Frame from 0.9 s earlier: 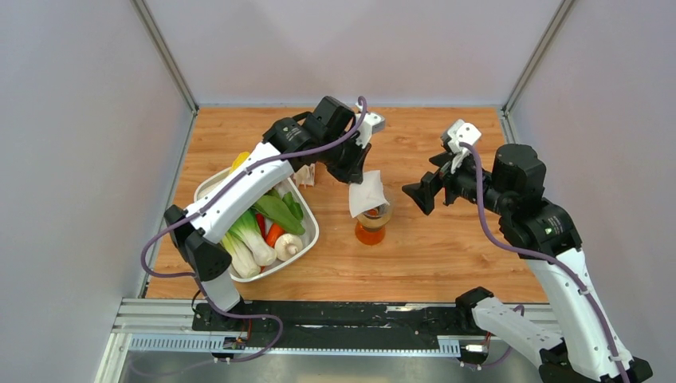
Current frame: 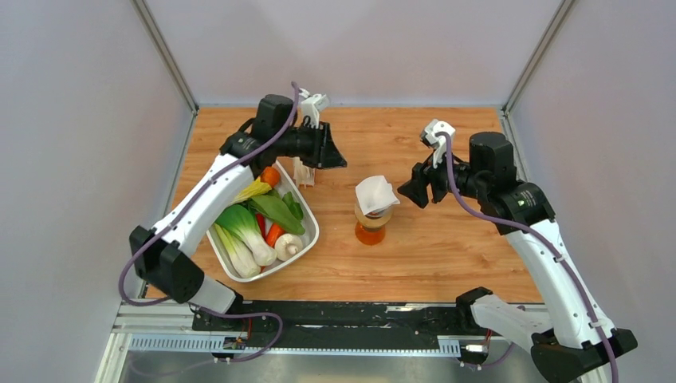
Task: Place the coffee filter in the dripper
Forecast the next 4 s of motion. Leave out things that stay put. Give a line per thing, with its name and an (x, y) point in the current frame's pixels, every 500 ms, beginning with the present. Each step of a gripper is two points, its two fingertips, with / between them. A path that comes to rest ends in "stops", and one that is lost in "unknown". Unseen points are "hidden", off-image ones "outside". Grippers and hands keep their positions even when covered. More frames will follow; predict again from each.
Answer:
robot's left gripper: (343, 163)/(348, 164) (359, 179)/(359, 179) (363, 193)/(363, 193) (363, 197)/(363, 197) (363, 198)/(363, 198) (364, 197)/(364, 197) (362, 197)/(362, 197) (364, 193)/(364, 194) (361, 176)/(369, 183)
robot's right gripper: (398, 189)/(411, 174) (384, 194)/(388, 189) (383, 199)/(388, 192) (384, 207)/(386, 203) (383, 205)/(388, 198) (373, 196)/(377, 191) (379, 208)/(383, 202) (376, 203)/(381, 192) (371, 196)/(386, 171)

